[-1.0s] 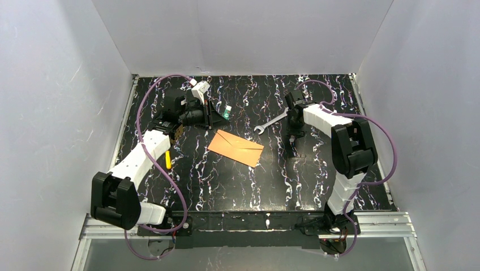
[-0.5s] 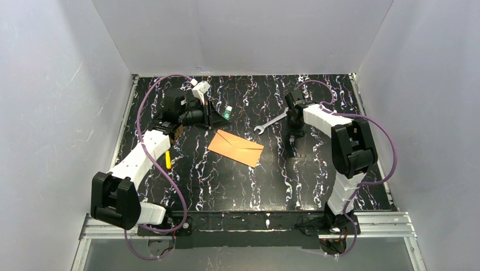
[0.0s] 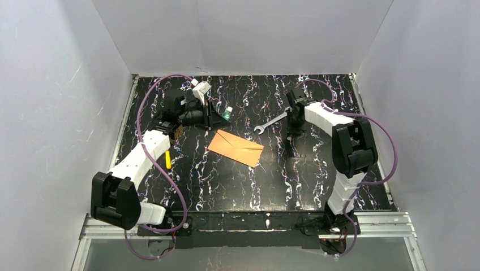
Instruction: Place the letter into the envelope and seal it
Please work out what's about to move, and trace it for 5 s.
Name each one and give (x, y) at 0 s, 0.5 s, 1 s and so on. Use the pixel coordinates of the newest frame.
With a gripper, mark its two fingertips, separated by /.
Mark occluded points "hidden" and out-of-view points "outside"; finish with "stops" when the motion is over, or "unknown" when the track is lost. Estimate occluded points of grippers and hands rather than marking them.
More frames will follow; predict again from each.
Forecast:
green and white glue stick: (227, 115) (236, 121) (242, 124) (241, 123) (241, 124) (239, 121) (240, 121) (237, 126) (234, 130) stops
small translucent glue cap: (289, 138) (266, 125) (251, 118) (248, 118) (246, 115) (247, 115) (246, 115) (243, 121) (239, 126) hidden hidden
robot's left gripper: (229, 124)/(230, 124) (237, 133)/(238, 134) (243, 132)/(244, 133) (242, 131)/(243, 132) (242, 133)/(243, 134) (240, 129)/(241, 130) (241, 130)/(242, 131) (237, 133)/(238, 135) (234, 136)/(235, 137) stops
robot's right gripper: (290, 136)/(291, 136) (263, 119)/(264, 119) (251, 117)/(252, 118) (251, 114)/(252, 115) (248, 113)/(248, 114) (250, 114)/(251, 115) (248, 112)/(249, 112) (245, 119)/(246, 120) (241, 126)/(242, 126) (240, 126)/(242, 127) (238, 131)/(240, 131)

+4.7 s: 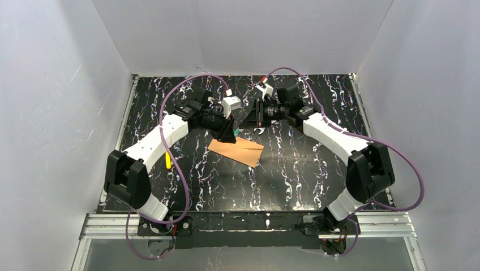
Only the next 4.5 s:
green and white glue stick: (236, 133) (235, 130) (234, 128) (230, 127) (216, 130) hidden hidden (209, 135) stops
small translucent glue cap: hidden hidden hidden (231, 122) hidden hidden hidden (212, 130) stops
robot's left gripper: (235, 138)/(237, 139) (234, 138)/(235, 140) (236, 133)/(238, 134) (231, 131)/(232, 132) (216, 133)/(218, 133) (208, 138)/(210, 139) (206, 139)/(212, 140) (198, 124)/(217, 126) (155, 121)/(180, 117) (123, 140)/(151, 133)
robot's right gripper: (240, 129)/(241, 129) (238, 132)/(240, 132) (236, 124)/(238, 124) (230, 110)/(241, 115) (248, 115)/(262, 121) (254, 123)/(269, 128) (255, 126)/(271, 131) (260, 124)/(277, 131) (310, 99)/(335, 107) (344, 91)/(373, 103)

